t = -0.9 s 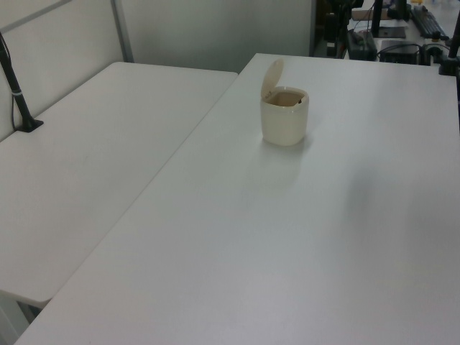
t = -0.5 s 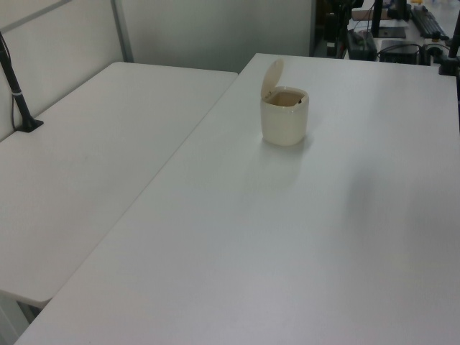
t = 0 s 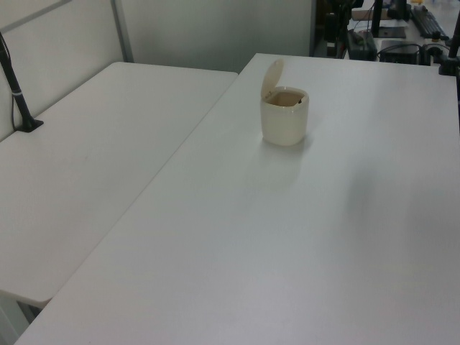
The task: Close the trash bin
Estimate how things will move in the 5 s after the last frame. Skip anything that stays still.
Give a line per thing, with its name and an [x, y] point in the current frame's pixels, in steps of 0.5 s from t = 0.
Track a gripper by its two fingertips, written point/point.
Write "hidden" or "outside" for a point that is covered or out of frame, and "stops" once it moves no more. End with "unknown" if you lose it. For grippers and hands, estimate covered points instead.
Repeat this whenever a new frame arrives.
cream trash bin lid: [272, 78] [272, 78] [272, 78] [272, 78] [272, 78] [272, 78] [279, 84] [284, 92] [285, 96] stops
gripper: [341, 41]/[332, 55] [337, 53]/[336, 55] [326, 46]/[326, 46] [294, 41]/[294, 42] [273, 35]/[273, 35] [270, 54]/[270, 54] [283, 71]/[283, 71] [297, 88]/[297, 89] [299, 97]/[299, 97] [299, 97]/[299, 97] [294, 85]/[294, 85]

